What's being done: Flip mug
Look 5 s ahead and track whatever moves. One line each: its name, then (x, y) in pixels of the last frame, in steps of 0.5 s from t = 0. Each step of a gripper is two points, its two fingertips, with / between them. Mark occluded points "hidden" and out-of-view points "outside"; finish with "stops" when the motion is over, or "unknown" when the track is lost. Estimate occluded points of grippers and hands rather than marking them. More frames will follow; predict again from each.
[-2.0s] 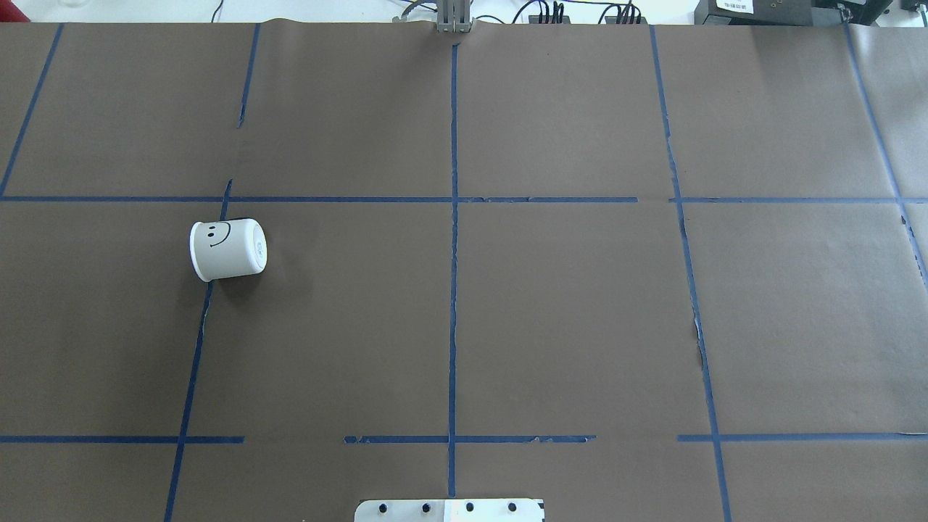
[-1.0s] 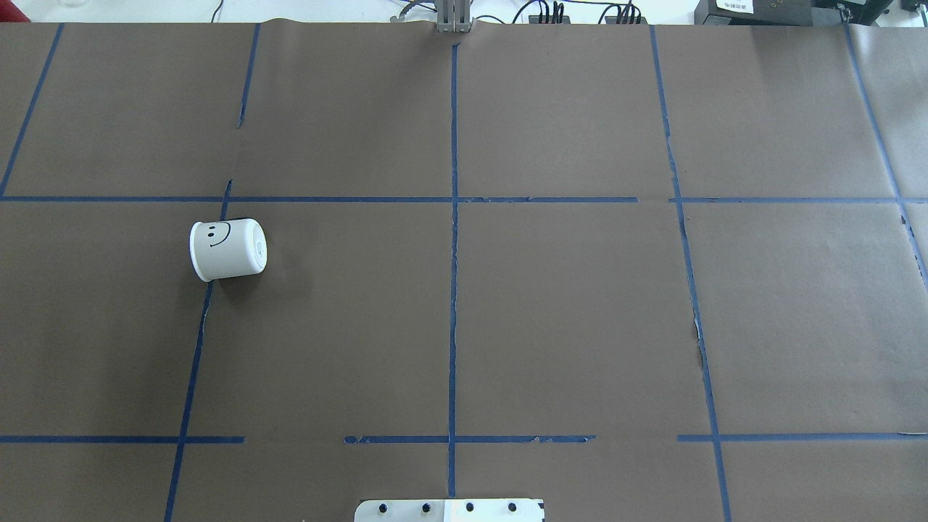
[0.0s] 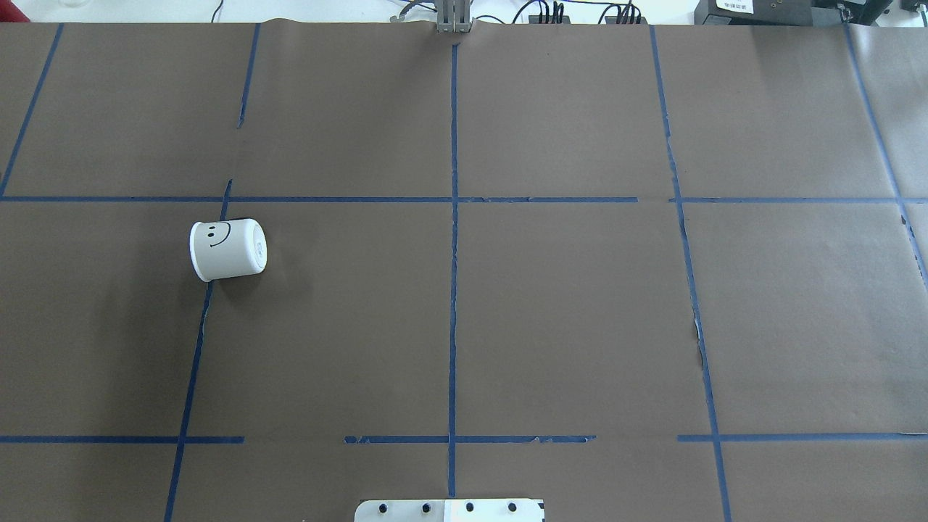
white smiley mug: (228, 249) (228, 249) (228, 249) (228, 249) (228, 249) (227, 249) (226, 248) (236, 246) (280, 222) (351, 200) (423, 200)
robot's left gripper: outside (68, 209)/(101, 189) (114, 211)/(133, 180) (166, 233)/(169, 197) (203, 251)/(206, 218) (216, 247)/(219, 214) (222, 241)/(223, 217) (228, 227)/(228, 224) (261, 203)/(261, 200) (351, 165)/(353, 162) (437, 179)/(440, 177)

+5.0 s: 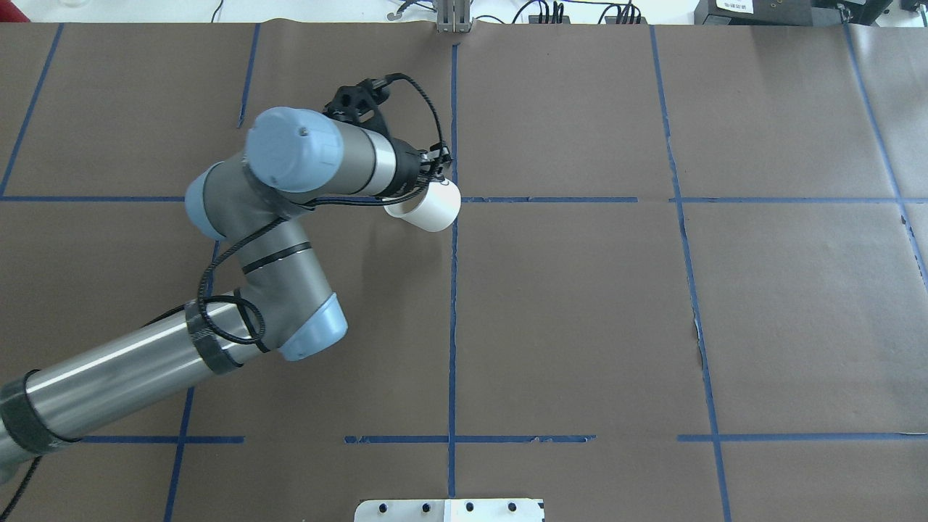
white smiley mug: (423, 200) (457, 210) (455, 231) (454, 235) hidden hidden (451, 235) stops
robot's left gripper: (437, 179)/(440, 177) (476, 191)/(480, 190) (477, 224)/(481, 224) (479, 225)/(482, 225) (477, 225)/(481, 225) (474, 224)/(478, 224) (455, 224)/(484, 224) (434, 195)/(491, 197) (349, 126)/(415, 132) (148, 72)/(217, 88) outside

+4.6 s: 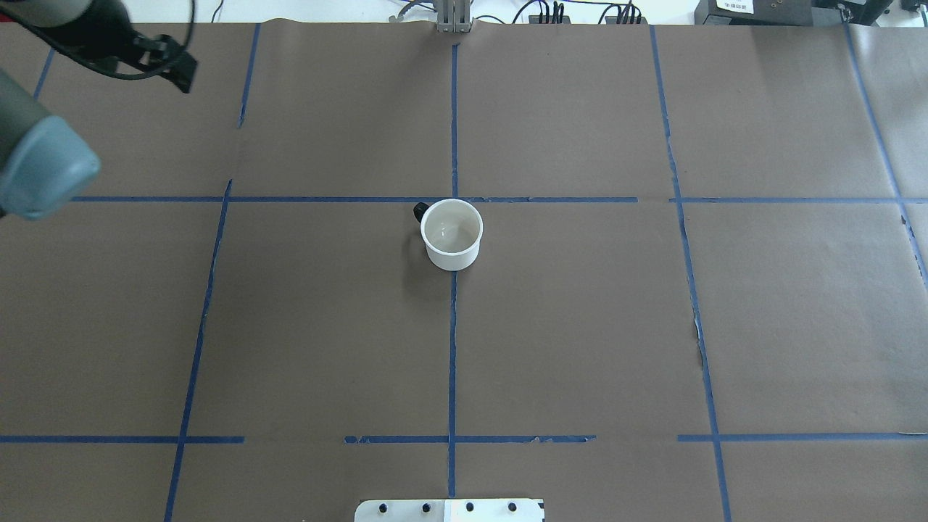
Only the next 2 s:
robot's left gripper: (109, 68)/(179, 85) outside outside outside outside

